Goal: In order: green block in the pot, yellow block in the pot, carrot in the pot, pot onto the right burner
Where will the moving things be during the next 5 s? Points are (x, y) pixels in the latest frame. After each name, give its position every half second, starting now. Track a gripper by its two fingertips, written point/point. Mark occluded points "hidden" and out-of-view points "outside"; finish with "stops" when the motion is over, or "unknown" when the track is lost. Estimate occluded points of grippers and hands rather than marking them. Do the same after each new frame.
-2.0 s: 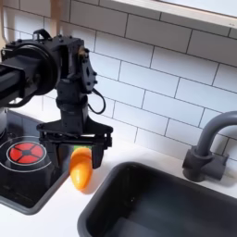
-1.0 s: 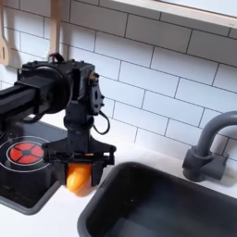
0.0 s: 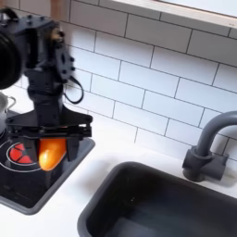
orange toy carrot: (52, 149) (28, 140) (9, 119) hidden hidden hidden hidden hidden hidden hidden hidden
gripper: (48, 153)/(72, 152) (22, 151)/(47, 147) (1, 137)/(27, 132) outside/(5, 101) outside outside outside outside outside outside outside

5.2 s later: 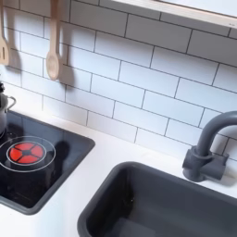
silver metal pot: (2, 114) (2, 114) (2, 114) (2, 115) (2, 116) (2, 119) (2, 121) (2, 123) (3, 125) (5, 127) (8, 130)
yellow block: hidden hidden hidden hidden hidden hidden hidden hidden hidden (2, 125) (10, 127)
gripper: outside outside outside outside outside outside/(3, 127) outside outside (12, 129)/(13, 129) (25, 132)/(26, 132) (35, 136)/(36, 136)

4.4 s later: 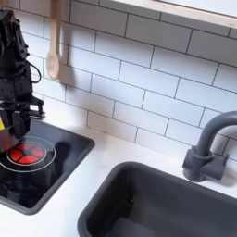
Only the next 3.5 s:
orange toy carrot: hidden hidden (3, 121) (7, 122) (12, 123) (12, 126) (11, 129) (11, 129)
silver metal pot: (4, 127) (7, 129) (11, 131) (16, 130) (21, 129) (21, 132) (20, 136) (20, 136)
green block: hidden hidden (5, 135) (12, 134) (19, 133) (20, 137) (20, 140) (19, 140)
yellow block: (1, 124) (9, 127) (17, 128) (26, 127) (35, 126) (36, 131) (35, 134) (40, 132)
gripper: (22, 131)/(24, 132) (34, 136)/(35, 136) (41, 136)/(42, 136) (47, 131)/(48, 131) (56, 132)/(57, 132) (57, 141)/(58, 141) (55, 142)/(59, 143) (39, 129)/(63, 134)

